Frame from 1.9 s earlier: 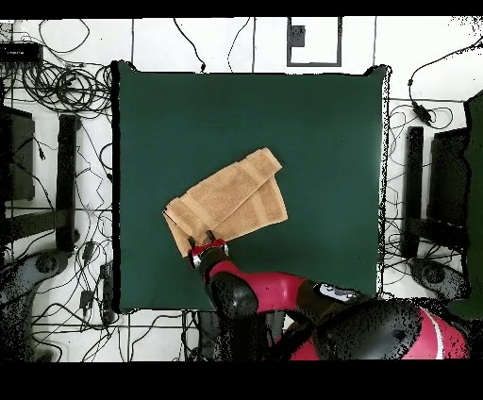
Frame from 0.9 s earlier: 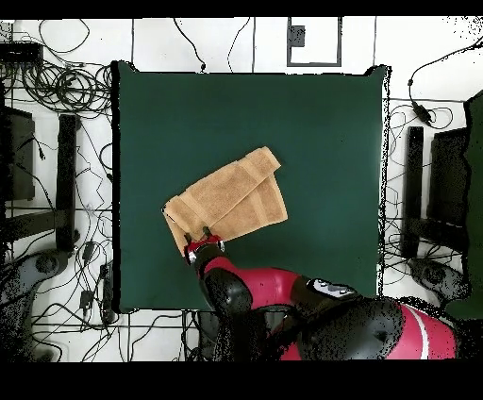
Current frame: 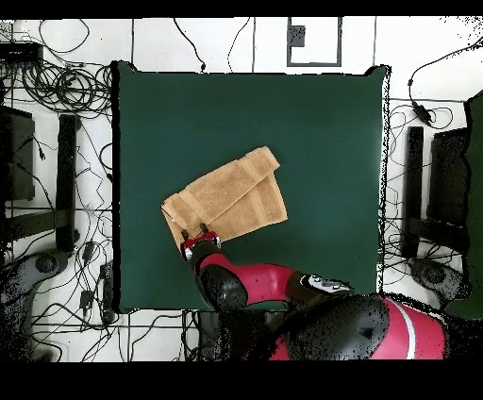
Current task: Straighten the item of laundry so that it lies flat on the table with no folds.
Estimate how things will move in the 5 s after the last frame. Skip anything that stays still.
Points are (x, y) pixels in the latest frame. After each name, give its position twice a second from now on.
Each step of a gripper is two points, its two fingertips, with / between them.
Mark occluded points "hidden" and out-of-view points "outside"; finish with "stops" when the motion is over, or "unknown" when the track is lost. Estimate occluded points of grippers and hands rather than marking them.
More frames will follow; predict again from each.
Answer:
tan towel: (224, 200) (224, 199) (223, 198) (222, 195) (222, 192) (222, 189) (223, 186) (223, 184) (223, 182) (223, 180) (223, 178)
gripper: (187, 231)/(200, 227) (187, 230)/(200, 226) (183, 227)/(196, 222) (181, 222)/(194, 217) (180, 218)/(194, 213) (179, 211)/(192, 206) (180, 199)/(193, 196) (182, 194)/(196, 191) (185, 185)/(199, 182) (186, 177)/(200, 174) (186, 172)/(200, 169)

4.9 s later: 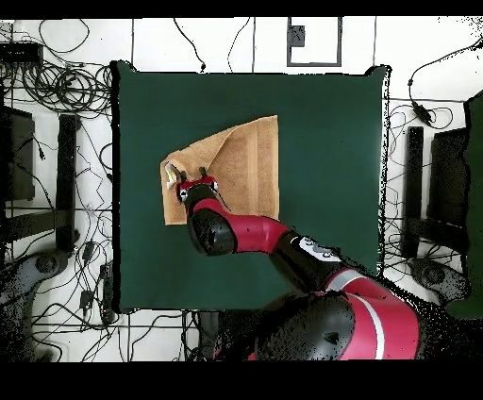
gripper: (186, 172)/(200, 170) (182, 166)/(196, 163) (177, 164)/(191, 162) (173, 164)/(187, 162) (175, 158)/(190, 156) (172, 151)/(188, 149) (167, 141)/(183, 139) (167, 138)/(183, 136) (172, 149)/(187, 147) (163, 155)/(177, 152) (164, 157)/(179, 153)

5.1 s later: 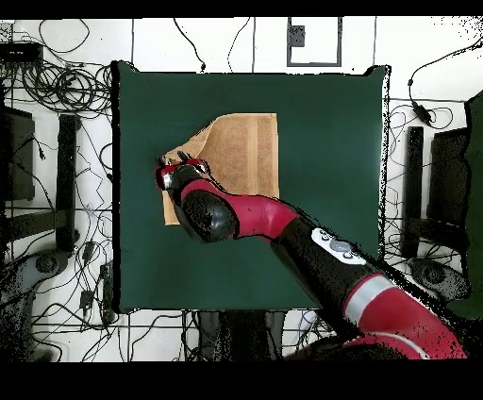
gripper: (164, 158)/(180, 154) (169, 160)/(185, 155) (167, 163)/(182, 159) (164, 175)/(178, 170) (172, 177)/(186, 172) (169, 176)/(183, 171) (148, 162)/(163, 156) (143, 141)/(158, 136) (138, 143)/(152, 140) (124, 155)/(139, 151) (149, 162)/(163, 156)

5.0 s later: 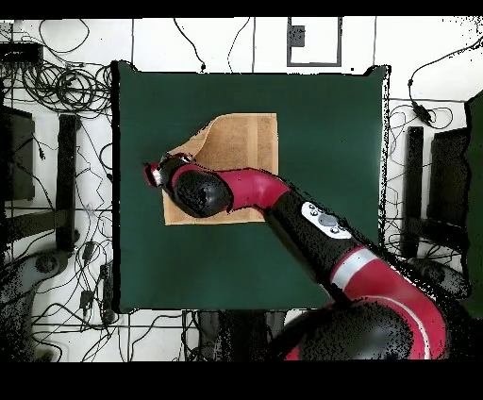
gripper: (151, 162)/(165, 156) (191, 164)/(204, 158) (199, 168)/(212, 162) (200, 164)/(213, 156) (189, 146)/(201, 137) (180, 141)/(193, 132) (192, 141)/(207, 133) (209, 157)/(223, 150) (232, 178)/(246, 169) (254, 160)/(270, 151) (249, 128)/(264, 120)

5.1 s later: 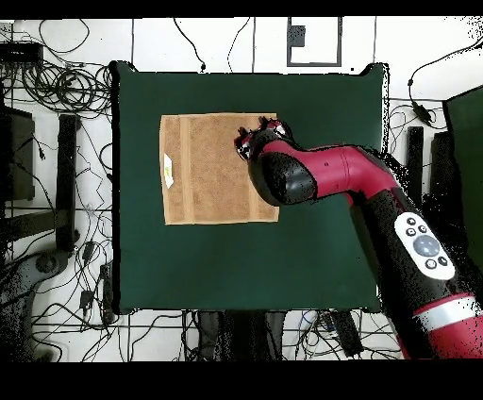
gripper: (248, 129)/(262, 121) (239, 147)/(252, 140) (235, 145)/(248, 138) (218, 123)/(230, 113) (219, 93)/(232, 82) (255, 115)/(269, 110) (244, 123)/(257, 116) (241, 94)/(253, 83) (241, 67)/(253, 54) (244, 100)/(256, 89) (249, 127)/(261, 117)

